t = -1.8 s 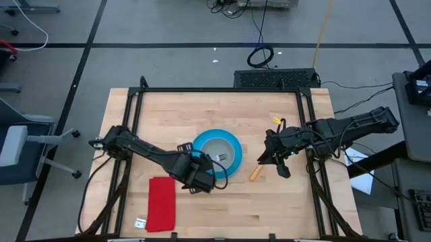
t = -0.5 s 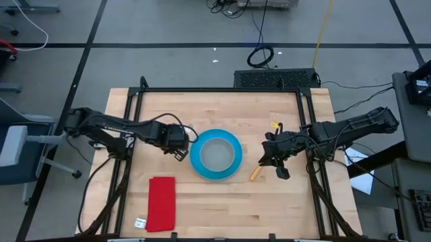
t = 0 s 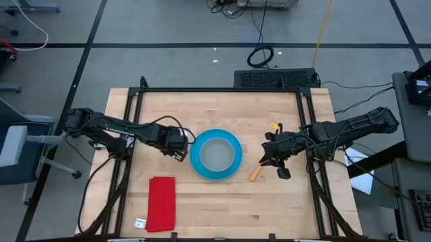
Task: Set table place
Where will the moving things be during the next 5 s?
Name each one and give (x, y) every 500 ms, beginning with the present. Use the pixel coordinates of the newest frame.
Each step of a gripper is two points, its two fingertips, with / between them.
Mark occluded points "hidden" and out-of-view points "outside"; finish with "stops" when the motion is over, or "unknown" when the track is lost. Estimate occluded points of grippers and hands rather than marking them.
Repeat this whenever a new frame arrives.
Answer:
fork with light blue handle: hidden (183, 145) (182, 149) (182, 151) (182, 153) stops
robot's left gripper: (173, 149)/(173, 149) (176, 151)/(177, 152) (177, 156)/(178, 156) (179, 158)/(180, 158) (179, 158)/(181, 158) (182, 163)/(183, 163) stops

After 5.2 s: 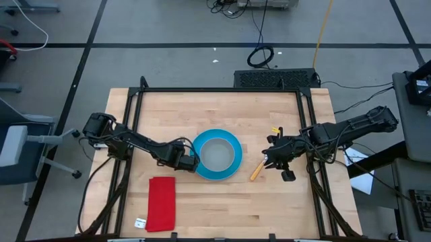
robot's left gripper: (181, 162)/(184, 162) (179, 162)/(183, 163) (179, 162)/(183, 163) (181, 162)/(185, 163) (179, 155)/(182, 156) (172, 144)/(175, 146) (168, 136)/(171, 139) (167, 138)/(169, 142) (164, 133)/(166, 137) stops
robot's right gripper: (265, 169)/(264, 166) (264, 169)/(263, 167) (264, 169)/(263, 167) (263, 169)/(263, 167) (264, 169)/(263, 167) (260, 163)/(260, 161) (255, 152)/(255, 151) (255, 141)/(256, 140) (259, 143)/(261, 142) (258, 152)/(260, 152) (259, 178)/(260, 178)

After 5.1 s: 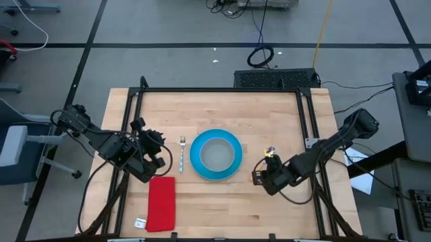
robot's left gripper: (163, 134)/(165, 138) (163, 134)/(165, 138) (163, 134)/(165, 138) (163, 134)/(165, 138) (163, 134)/(165, 138) (163, 135)/(164, 139) (162, 134)/(163, 138) (157, 129)/(158, 133) stops
robot's right gripper: (260, 179)/(262, 179) (259, 178)/(260, 178) (245, 183)/(246, 183) (242, 183)/(244, 182) (244, 178)/(246, 178) (264, 173)/(266, 174) (257, 171)/(259, 172) stops

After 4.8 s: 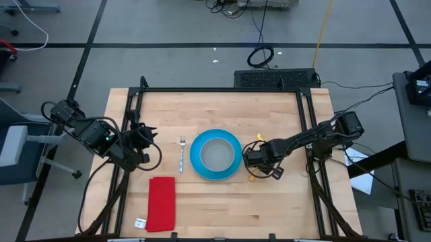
spoon with wooden handle: (262, 164) (262, 164) (262, 164) (262, 164) (264, 166) (268, 171) (269, 174) (269, 176) (271, 177) (275, 177) (278, 171)
robot's left gripper: (157, 128)/(157, 133) (157, 128)/(157, 133) (157, 128)/(157, 133) (157, 128)/(157, 133) (157, 128)/(157, 133) (157, 128)/(157, 132) (157, 128)/(158, 132) (157, 128)/(158, 132) (158, 128)/(160, 132) (162, 129)/(164, 133) (170, 141)/(172, 144)
robot's right gripper: (256, 167)/(260, 170) (255, 169)/(259, 172) (256, 170)/(258, 172) (256, 170)/(258, 172) (259, 174)/(261, 175) (264, 181)/(267, 182) (267, 182)/(269, 182) (265, 182)/(268, 182) (267, 186)/(269, 185) (270, 186)/(272, 185) (280, 174)/(282, 172)

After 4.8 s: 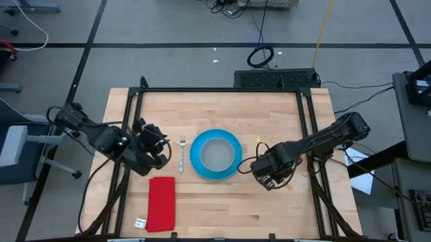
spoon with wooden handle: (280, 174) (273, 164) (258, 157) (242, 153) (235, 154) (236, 156) stops
robot's left gripper: (167, 136)/(169, 140) (173, 146)/(176, 150) (174, 144)/(177, 148) (174, 143)/(176, 147) stops
robot's right gripper: (280, 179)/(282, 178) (276, 167)/(278, 165) (260, 161)/(262, 159) (244, 156)/(245, 154) (243, 158)/(244, 156) (243, 160)/(244, 158) stops

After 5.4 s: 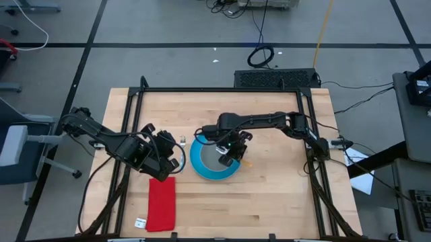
spoon with wooden handle: (234, 157) (234, 157) (234, 158) (234, 158) (233, 158) (233, 157) (231, 157) (229, 157) (228, 158) (222, 162) (222, 162)
robot's right gripper: (241, 160)/(242, 159) (241, 161)/(242, 160) (241, 162)/(242, 161) (240, 164)/(242, 162) (240, 164)/(242, 161) (238, 160)/(240, 158) (239, 159)/(241, 157) (238, 159)/(240, 156) (236, 158)/(239, 156) (238, 155)/(242, 152) (247, 152)/(251, 148)

